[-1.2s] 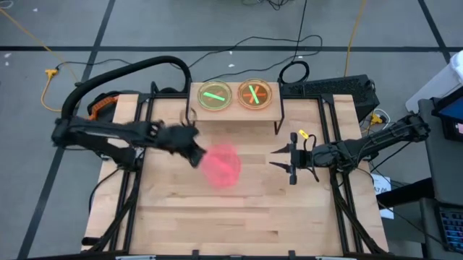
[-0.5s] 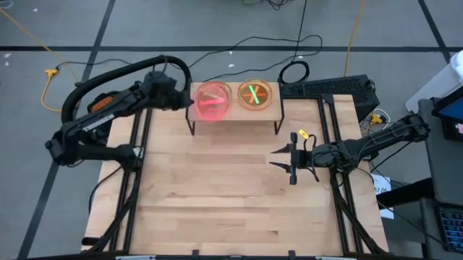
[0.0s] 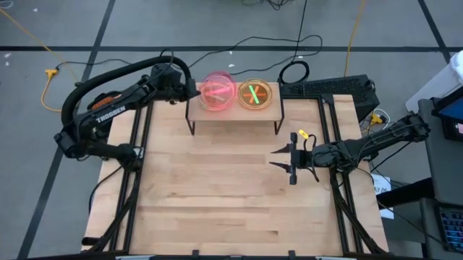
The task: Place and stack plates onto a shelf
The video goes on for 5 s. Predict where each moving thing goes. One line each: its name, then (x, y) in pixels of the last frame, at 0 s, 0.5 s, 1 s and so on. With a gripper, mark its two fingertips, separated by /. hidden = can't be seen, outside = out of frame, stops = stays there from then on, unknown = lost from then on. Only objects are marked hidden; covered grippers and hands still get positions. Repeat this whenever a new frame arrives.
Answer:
pink translucent plate: (218, 90) (217, 79) (215, 81) (211, 84) (212, 88) (212, 91) (212, 93) (212, 94) stops
robot's left gripper: (200, 93)/(200, 93) (200, 83)/(200, 83) (195, 87)/(195, 87) (197, 91)/(197, 91) (199, 96)/(199, 96) (196, 98)/(197, 98) (195, 99)/(198, 96) (196, 98)/(199, 95) (194, 100)/(198, 97) (195, 101)/(198, 99) (200, 104)/(200, 104)

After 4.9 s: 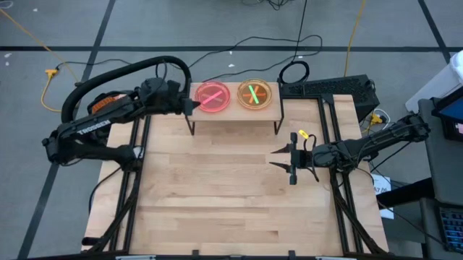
robot's left gripper: (199, 103)/(200, 103) (205, 113)/(205, 113) (180, 112)/(180, 113) (176, 126)/(176, 127) (174, 135)/(174, 136) (183, 144)/(183, 144) stops
robot's right gripper: (269, 162)/(270, 154) (269, 162)/(270, 154) (269, 162)/(270, 154) (289, 151)/(289, 142) (304, 150)/(304, 142) (291, 158)/(292, 150) stops

